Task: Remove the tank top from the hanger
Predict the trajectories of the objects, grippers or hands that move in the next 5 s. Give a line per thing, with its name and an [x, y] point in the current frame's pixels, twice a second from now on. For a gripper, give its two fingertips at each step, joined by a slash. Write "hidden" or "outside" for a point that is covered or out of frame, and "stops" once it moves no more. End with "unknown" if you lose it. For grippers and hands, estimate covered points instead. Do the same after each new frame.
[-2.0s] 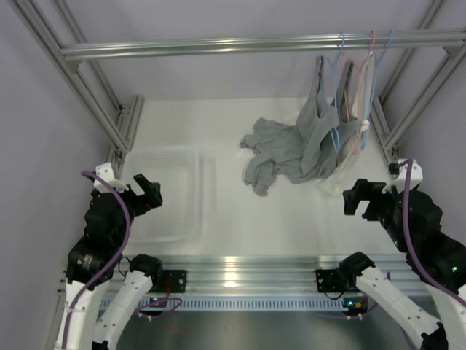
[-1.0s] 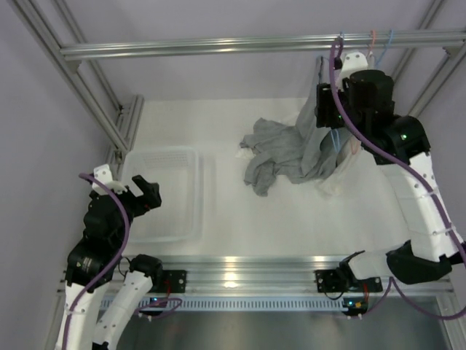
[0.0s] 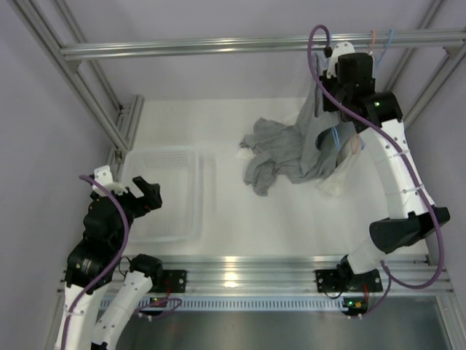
grey tank top: [297, 143] [300, 148] [303, 144] [304, 156] [305, 172] [306, 181] [303, 183] [299, 184] [289, 170] [289, 183] [285, 205]
blue wire hanger: [331, 95] [335, 98] [340, 95] [354, 129] [350, 155] [347, 168] [345, 170] [335, 169] [338, 161] [365, 144] [350, 128]
robot's left gripper: [130, 193]/[157, 185] [131, 193]/[158, 185] [131, 193]/[158, 185] [190, 153]/[212, 155] [288, 137]/[310, 157] [286, 123]/[308, 140] [293, 126]/[306, 135] [289, 118]/[289, 118] [255, 79]/[255, 79] [295, 122]/[295, 122] [286, 177]/[286, 177]
robot's right gripper: [326, 98]/[327, 98] [335, 92]/[335, 92] [338, 89]/[338, 89] [360, 137]/[360, 137] [350, 169]/[351, 168] [351, 175]/[352, 175] [347, 180]/[347, 180] [335, 180]/[335, 179] [345, 195]/[345, 195] [352, 193]/[352, 192] [332, 158]/[332, 158]

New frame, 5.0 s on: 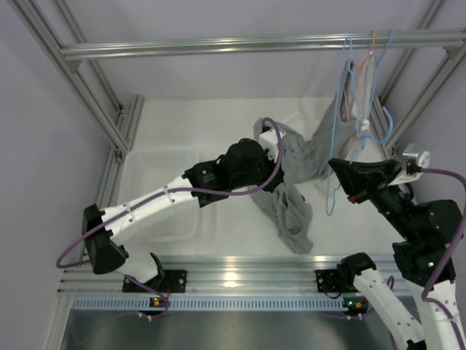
grey tank top: [285, 206] [281, 209] [277, 201] [277, 201] [277, 201] [277, 201] [277, 201] [277, 201] [275, 196] [259, 176] [217, 165]
blue wire hanger: [349, 128] [330, 158] [333, 130] [329, 115] [326, 99] [322, 94] [324, 94] [318, 94] [323, 94] [319, 94] [326, 94]
robot's left gripper: [286, 177]/[286, 177] [255, 167]/[275, 172] [234, 161]/[262, 165] [203, 176]/[230, 180] [199, 181]/[227, 186] [199, 184]/[227, 190] [231, 180]/[257, 187] [268, 197]/[292, 206] [277, 212]/[278, 212] [250, 180]/[255, 181] [184, 141]/[189, 140]
robot's right gripper: [332, 158]/[332, 158] [328, 161]/[328, 161] [326, 129]/[327, 129] [321, 95]/[321, 95] [323, 92]/[323, 92] [311, 102]/[328, 102] [335, 111]/[367, 110] [353, 154]/[387, 147] [356, 167]/[390, 157] stops

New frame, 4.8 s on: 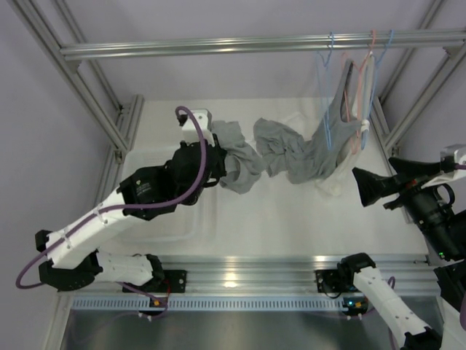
grey tank top: [233, 157] [193, 177] [159, 196] [162, 202] stops
pink wire hanger: [356, 96] [356, 96] [356, 96] [356, 96] [356, 96] [356, 96] [356, 96] [355, 96] [354, 96] [354, 94] [363, 112]
robot's left gripper: [218, 151]/[223, 151] [145, 152]/[150, 150] [146, 186]/[150, 184] [141, 189]/[168, 181] [147, 188]/[173, 183] [155, 189]/[181, 185] [157, 189]/[183, 186] stops
robot's right gripper: [356, 167]/[390, 157] [354, 166]/[388, 156] [348, 168]/[380, 157] [343, 159]/[374, 151] [350, 119]/[372, 118] [350, 93]/[366, 93] [352, 95]/[364, 95] [350, 101]/[355, 100] [348, 102]/[349, 102] [352, 95]/[352, 95] [363, 109]/[363, 109]

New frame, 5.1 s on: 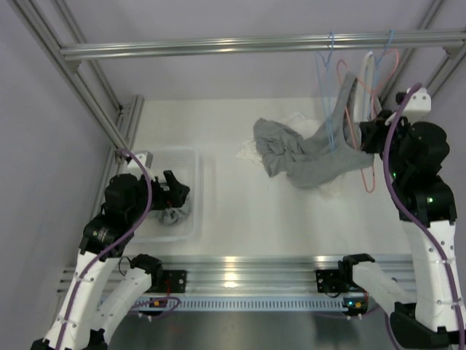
blue wire hanger: [327, 94] [317, 94] [317, 94] [320, 94] [323, 94] [323, 94] [317, 94] [323, 94] [323, 94] [320, 94] [318, 94]
grey tank top: [317, 148] [335, 173] [328, 193] [324, 204] [323, 204] [319, 202] [304, 187] [303, 182] [298, 186] [290, 180] [283, 181]
pink wire hanger: [366, 117] [392, 173] [371, 186] [355, 191] [349, 189] [346, 189] [339, 185] [336, 177] [332, 169] [317, 164] [303, 163]
robot's left gripper: [164, 189]/[188, 188] [211, 172]/[229, 181] [290, 171]/[314, 199] [291, 149]/[317, 174] [292, 138]/[319, 159] [302, 145]/[302, 145] [271, 108]/[271, 108] [268, 107]/[268, 107] [262, 120]/[262, 120] [244, 117]/[244, 117] [246, 122]/[246, 122]
robot's right gripper: [363, 122]/[363, 122] [387, 183]/[387, 183] [373, 216]/[373, 216] [356, 205]/[357, 205] [352, 206]/[352, 206] [351, 206]/[351, 206] [345, 208]/[345, 207] [345, 200]/[345, 199] [340, 189]/[340, 189] [333, 189]/[333, 189] [322, 199]/[322, 198]

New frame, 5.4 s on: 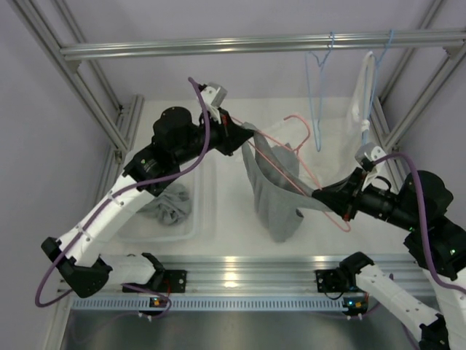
grey tank top: [279, 186] [278, 184] [276, 182] [273, 179] [273, 184] [279, 194] [280, 198] [280, 199] [282, 202] [280, 204] [276, 204]
pink wire hanger: [292, 165] [294, 165] [294, 166] [292, 168] [292, 170] [296, 173] [295, 172] [306, 165] [318, 153] [308, 136] [339, 109]
robot's left gripper: [252, 132]/[252, 132] [239, 124]/[242, 125] [243, 127]/[243, 127] [224, 119]/[224, 119] [225, 125]/[225, 125] [253, 138]/[253, 138] [253, 145]/[253, 145] [255, 146]/[255, 146] [259, 150]/[259, 150] [284, 180]/[284, 180] [251, 170]/[251, 170]
robot's right gripper: [313, 192]/[313, 192] [317, 193]/[317, 193] [316, 192]/[316, 192] [314, 197]/[314, 197] [318, 206]/[318, 206] [311, 196]/[311, 196] [303, 183]/[303, 183] [306, 188]/[306, 187] [324, 178]/[324, 177] [314, 156]/[314, 156] [337, 122]/[338, 122]

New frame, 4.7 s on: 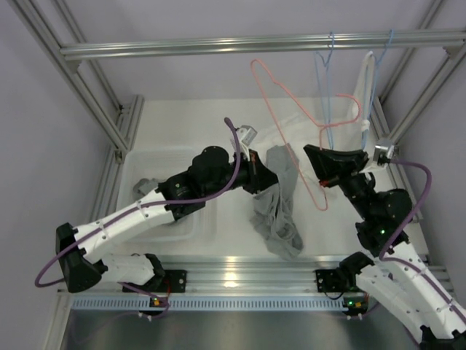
grey tank top: [278, 204] [275, 204] [274, 204] [274, 204] [274, 204] [274, 204] [274, 204] [274, 204] [271, 206] [249, 192] [184, 171]
pink wire hanger: [304, 128] [358, 99] [332, 116] [314, 99] [300, 86] [303, 95] [296, 93] [295, 94] [302, 95] [294, 95] [302, 95]
robot's left gripper: [280, 178]/[280, 178] [248, 182]/[248, 182] [224, 189]/[250, 190] [208, 185]/[234, 187] [203, 189]/[229, 191] [206, 192]/[233, 195] [247, 204]/[272, 215] [264, 204]/[287, 214] [271, 211]/[272, 211] [239, 176]/[242, 177] [169, 151]/[172, 150]
robot's right gripper: [307, 145]/[307, 145] [358, 112]/[359, 112] [331, 123]/[331, 123] [311, 99]/[311, 99] [297, 89]/[297, 89] [293, 99]/[307, 101] [322, 137]/[351, 136] [341, 166]/[370, 162] [346, 174]/[375, 168] stops

